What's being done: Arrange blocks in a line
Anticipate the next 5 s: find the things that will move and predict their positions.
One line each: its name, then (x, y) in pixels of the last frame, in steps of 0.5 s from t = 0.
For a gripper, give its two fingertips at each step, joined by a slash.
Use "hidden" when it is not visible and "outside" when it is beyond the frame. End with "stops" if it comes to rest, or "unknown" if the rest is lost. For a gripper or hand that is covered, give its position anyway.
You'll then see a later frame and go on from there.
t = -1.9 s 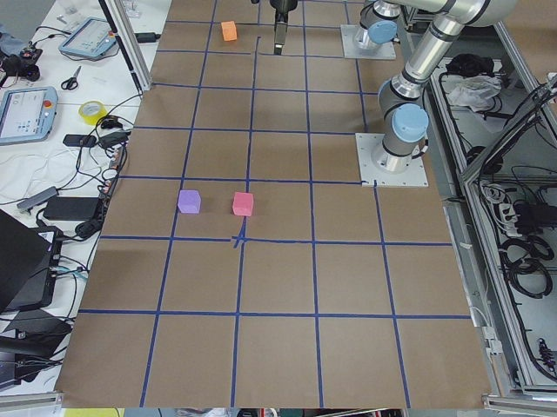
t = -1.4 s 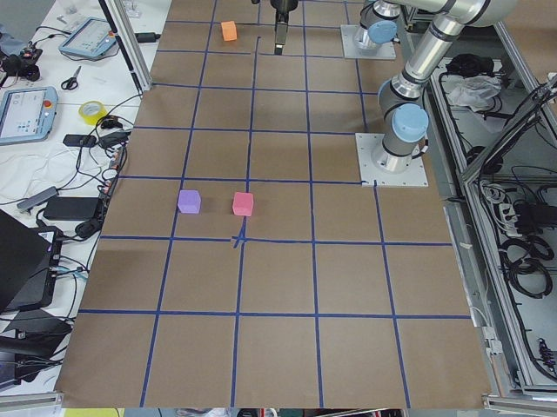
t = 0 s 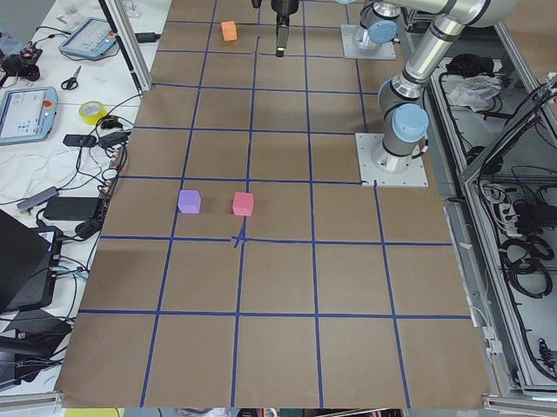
robot's right gripper: outside outside outside outside (233, 19)/(228, 7) (231, 28)/(226, 17) (231, 33)/(226, 22) (231, 37)/(226, 26) (231, 37)/(227, 28) (229, 28)/(227, 22) (229, 44)/(230, 37)

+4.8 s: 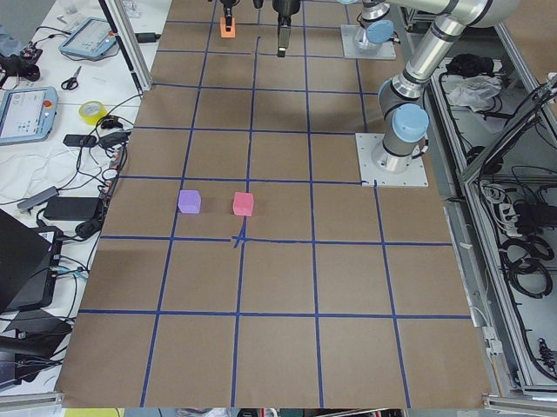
orange block: (227, 28) (227, 53) (226, 79) (222, 90) (218, 95) stops
robot's left gripper: (280, 58)/(280, 41) (280, 58)/(280, 41) (281, 58)/(281, 41) (281, 58)/(281, 41) (284, 60)/(284, 44) (286, 61)/(285, 45) (285, 62)/(285, 45) (283, 64)/(283, 48) (278, 68)/(278, 51) (248, 74)/(250, 57) (227, 78)/(230, 63)
robot's right gripper: (229, 34)/(228, 27) (229, 59)/(231, 52) (227, 85)/(229, 77) (221, 96)/(223, 89) (219, 100)/(221, 90) (219, 83)/(222, 70) (230, 44)/(233, 31) (256, 18)/(257, 5) (264, 17)/(264, 5) (262, 12)/outside (262, 5)/outside

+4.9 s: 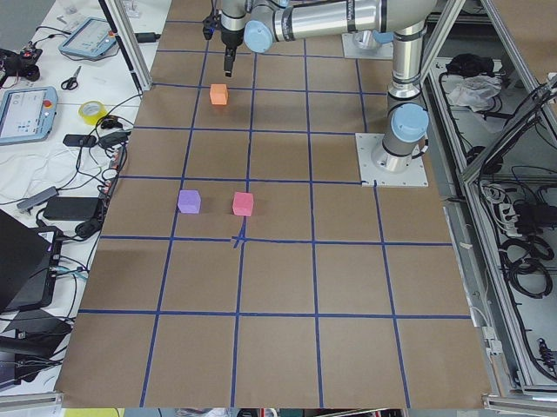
orange block: (218, 95) (218, 95) (218, 95) (218, 97) (217, 107) (216, 117) (216, 131) (215, 157) (214, 184) (214, 198) (213, 200)
robot's left gripper: (229, 76)/(232, 60) (219, 93)/(221, 77) (219, 99)/(220, 83) (217, 102)/(218, 88) (212, 96)/(213, 88) (214, 110)/(213, 101) (215, 138)/(214, 129) (219, 181)/(218, 169) (216, 201)/(217, 189) (211, 200)/(212, 187) (210, 206)/(211, 194)

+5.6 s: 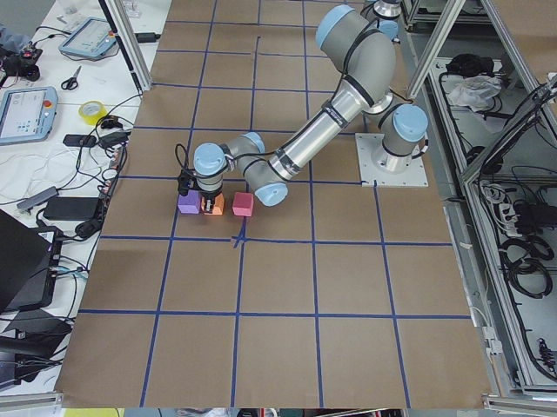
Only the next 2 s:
robot's left gripper: (211, 209)/(212, 197) (211, 208)/(214, 187) (240, 169)/(239, 145) (254, 99)/(252, 80) (260, 58)/(259, 40)

